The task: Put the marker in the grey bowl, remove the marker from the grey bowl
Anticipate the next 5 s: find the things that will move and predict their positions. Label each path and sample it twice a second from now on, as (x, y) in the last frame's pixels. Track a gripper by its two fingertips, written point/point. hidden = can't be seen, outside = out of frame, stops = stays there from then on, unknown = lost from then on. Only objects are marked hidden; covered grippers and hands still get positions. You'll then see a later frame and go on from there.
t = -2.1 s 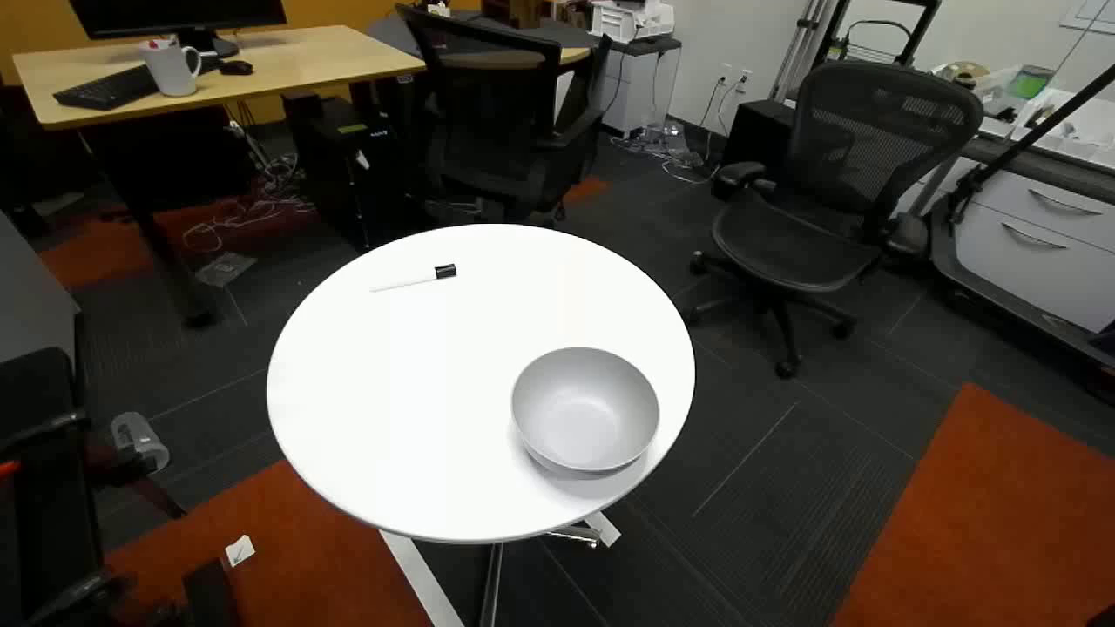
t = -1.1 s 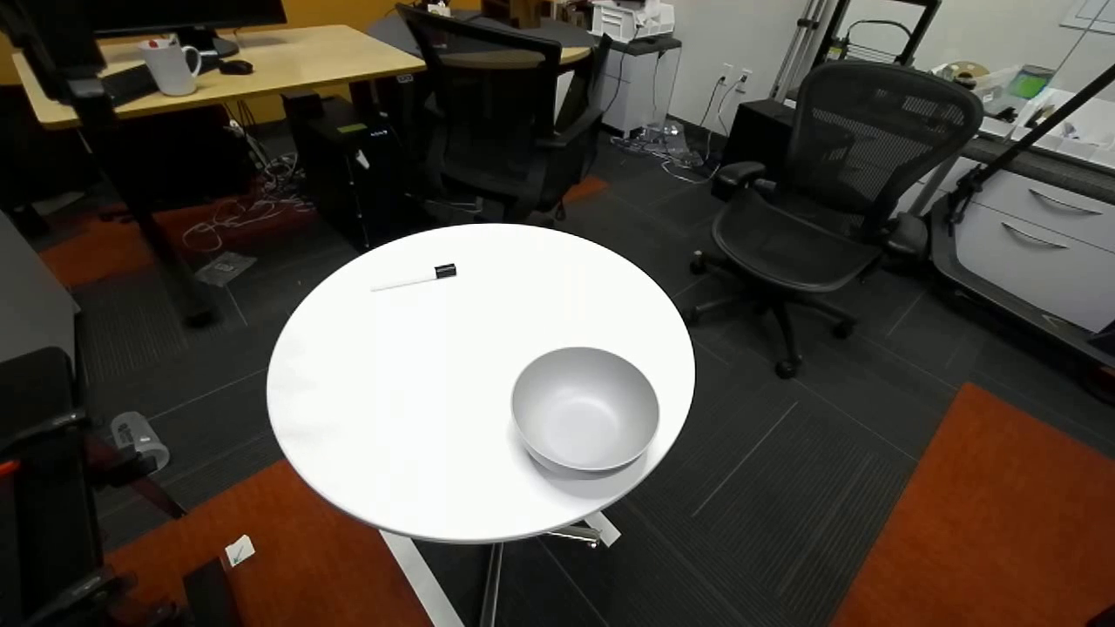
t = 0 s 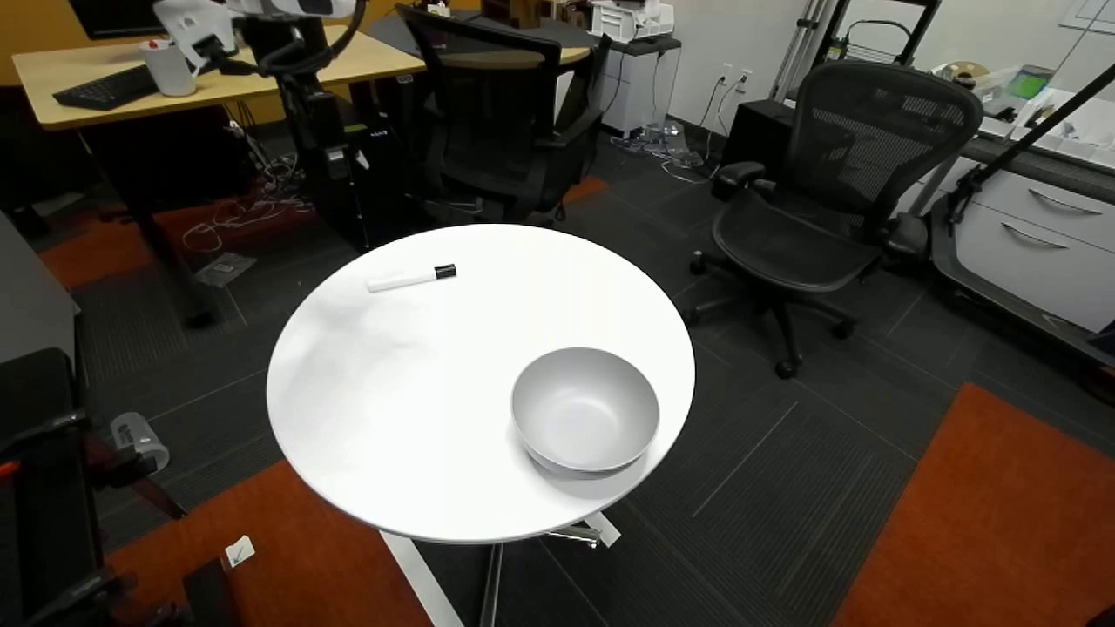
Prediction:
white marker with black cap: (411, 279) (411, 279) (411, 279) (411, 279) (412, 277) (413, 273) (414, 269) (425, 242) (463, 234) (509, 267) (545, 302)
gripper: (340, 172)/(315, 144) (374, 202)/(354, 176) (393, 233)/(376, 208) (422, 252)/(405, 226) (428, 270)/(413, 244) (428, 283)/(416, 261) (427, 278)/(424, 271) (437, 240)/(433, 234) (480, 226)/(479, 219) (525, 277)/(525, 268) (560, 323)/(562, 313)

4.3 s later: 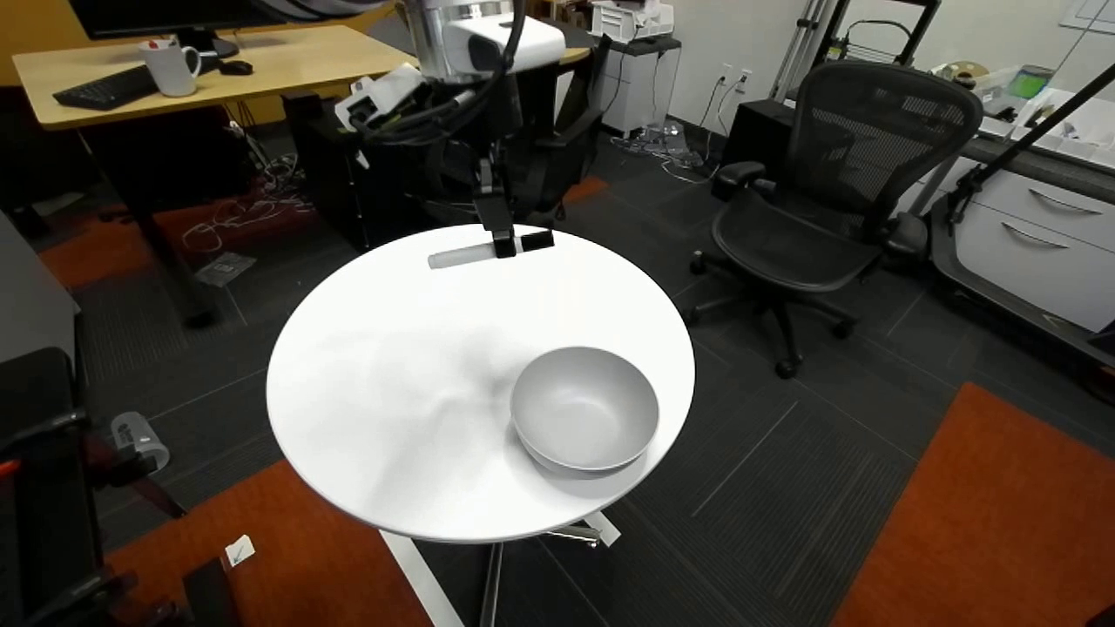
white marker with black cap: (491, 251) (528, 286) (565, 321) (598, 356) (584, 394) (577, 415) stops
gripper: (508, 252)/(508, 244) (543, 304)/(544, 294) (581, 342)/(583, 331) (615, 366)/(618, 352) (600, 341)/(607, 303) (512, 292)/(528, 246) (509, 298)/(525, 252) (529, 336)/(549, 289) (547, 373)/(573, 328) (541, 412)/(575, 368) (557, 423)/(593, 380)

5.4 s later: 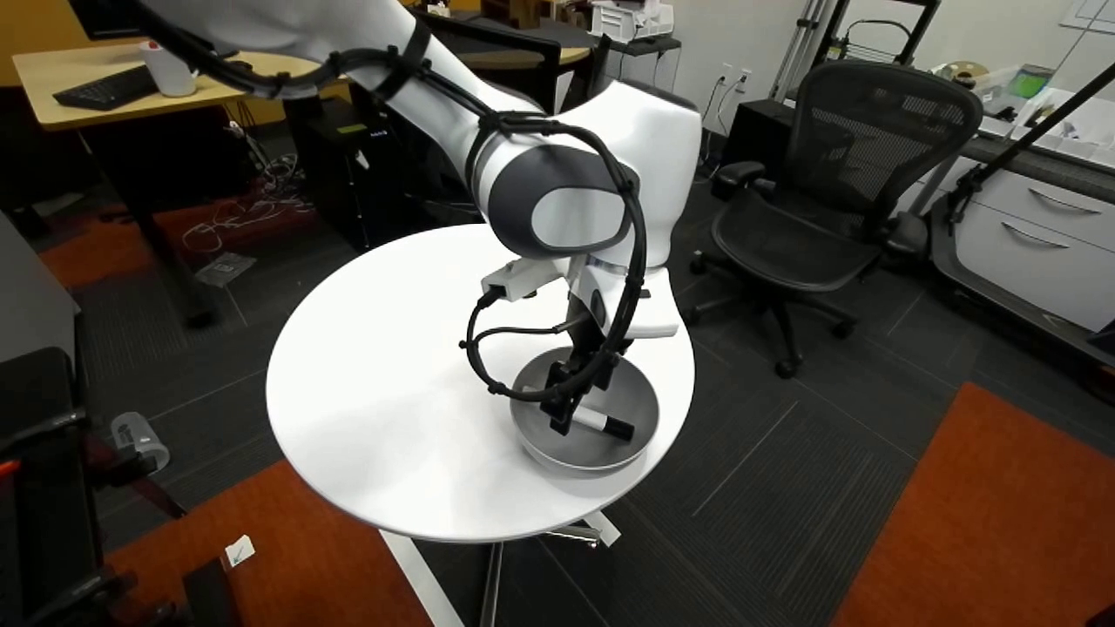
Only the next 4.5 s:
white marker with black cap: (577, 415) (577, 415) (587, 405) (600, 393) (571, 308) (511, 278) (465, 272) (464, 319) (472, 343) (472, 343)
gripper: (563, 429)/(598, 387) (567, 446)/(596, 413) (582, 440)/(590, 430) (601, 419)/(610, 409) (579, 336)/(588, 327) (517, 254)/(522, 247) (474, 294)/(477, 287) (474, 341)/(477, 333) (480, 352)/(486, 337) (487, 351)/(500, 316)

